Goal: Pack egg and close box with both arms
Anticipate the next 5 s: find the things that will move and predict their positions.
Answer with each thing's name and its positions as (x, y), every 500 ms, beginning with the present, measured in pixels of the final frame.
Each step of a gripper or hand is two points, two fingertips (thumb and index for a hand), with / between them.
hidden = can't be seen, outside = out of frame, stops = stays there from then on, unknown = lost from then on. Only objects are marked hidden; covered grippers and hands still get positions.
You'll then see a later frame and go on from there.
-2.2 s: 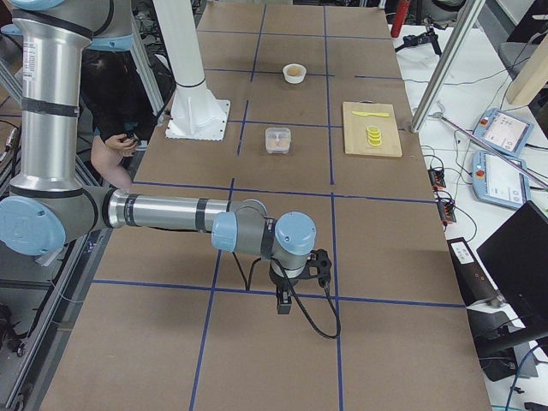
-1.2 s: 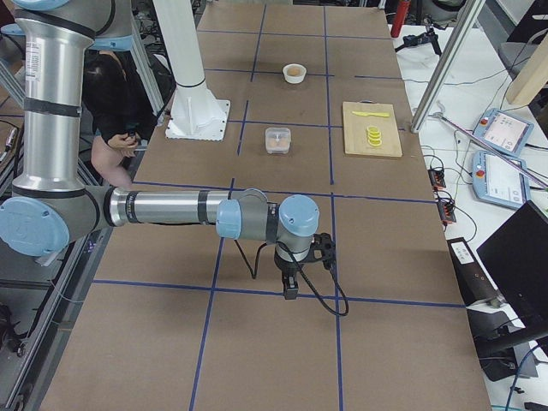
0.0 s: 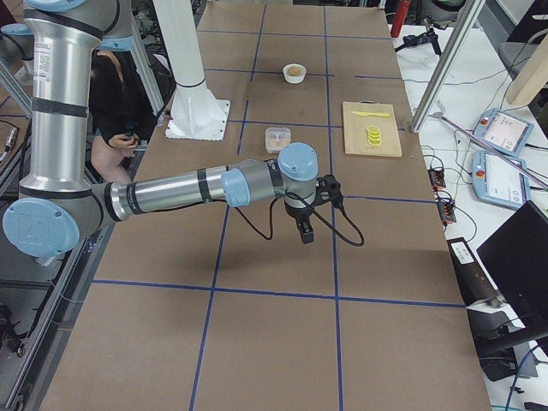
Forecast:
robot's left gripper: outside/(324, 5) (332, 11)/(322, 16) (315, 33)/(308, 37) (301, 48)/(298, 53) (296, 56)/(296, 61) (296, 64)/(296, 70) (294, 67)/(294, 73) (293, 69)/(292, 75) (292, 70)/(291, 76) stops

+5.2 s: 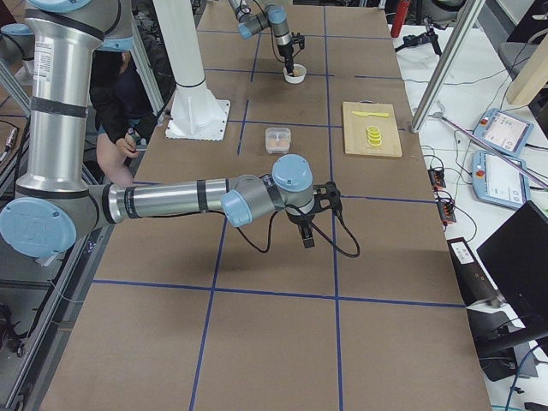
brown egg: (294, 72) (294, 72) (300, 69) (307, 66) (308, 72) (300, 89) (292, 102) (284, 114) (278, 124) (276, 125) (274, 127)
hand on the left: (128, 143)/(135, 151) (130, 127)/(135, 137) (128, 129)/(131, 138) (126, 134)/(128, 142) (124, 137)/(125, 145) (121, 139)/(122, 148) (118, 144)/(119, 152) (114, 148)/(116, 156) (111, 152)/(114, 159) stops
hand on the right: (128, 140)/(133, 151) (133, 130)/(139, 144) (128, 140)/(133, 154) (122, 152)/(126, 166) (118, 158)/(121, 171) (118, 155)/(122, 167) (125, 148)/(130, 159) (132, 142)/(137, 151) (137, 137)/(142, 146) stops
robot's left gripper: (292, 74)/(291, 80) (292, 75)/(291, 80) (294, 71)/(293, 75) (303, 64)/(301, 68) (312, 74)/(309, 77) (299, 92)/(293, 94) (293, 106)/(285, 108) (287, 119)/(279, 121) (280, 128)/(271, 130) (276, 130)/(267, 132) (276, 130)/(267, 133)
robot's right gripper: (302, 216)/(309, 242) (302, 216)/(309, 242) (302, 216)/(309, 242) (302, 216)/(309, 242) (302, 216)/(309, 242) (302, 217)/(308, 243) (301, 218)/(307, 245) (300, 220)/(306, 247) (298, 223)/(304, 250) stops

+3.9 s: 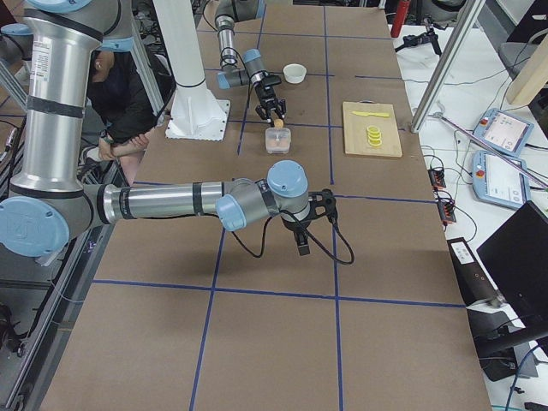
brown egg: (278, 123) (277, 125) (275, 126) (273, 128) (273, 130) (273, 133) stops
robot's left gripper: (282, 126)/(273, 129) (277, 130)/(268, 132) (276, 130)/(267, 133) (277, 131)/(268, 133) (277, 132)/(268, 135) (277, 133)/(268, 136) (276, 133)/(266, 136) (277, 130)/(264, 133) (283, 119)/(269, 122) (296, 97)/(283, 101) (326, 47)/(317, 55)

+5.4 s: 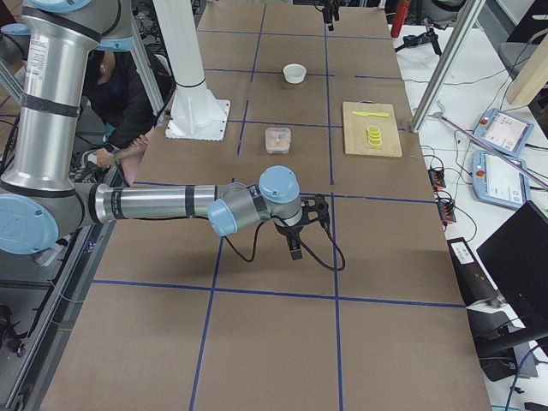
hand on the left: (112, 156)/(110, 165) (118, 151)/(119, 161) (123, 147)/(127, 156) outside outside (125, 146)/(131, 152) (125, 146)/(131, 151) (120, 146)/(127, 152) outside outside outside
hand on the right: (136, 140)/(141, 146) (131, 141)/(136, 149) (126, 143)/(131, 152) (127, 142)/(131, 152) (129, 141)/(133, 152) (125, 141)/(127, 150) (121, 140)/(123, 149) (132, 138)/(129, 145) (138, 137)/(134, 144) (139, 138)/(135, 145) (137, 142)/(134, 148)
robot's left gripper: (336, 22)/(330, 31) outside/(329, 2) outside/(309, 2) outside stops
robot's right gripper: (292, 227)/(297, 254) (292, 227)/(298, 254) (293, 226)/(298, 253) (295, 204)/(297, 230) (285, 170)/(284, 192) (285, 142)/(282, 162) (288, 117)/(284, 135) (294, 124)/(291, 141) (302, 159)/(304, 176) (299, 226)/(305, 251) (276, 273)/(278, 303)

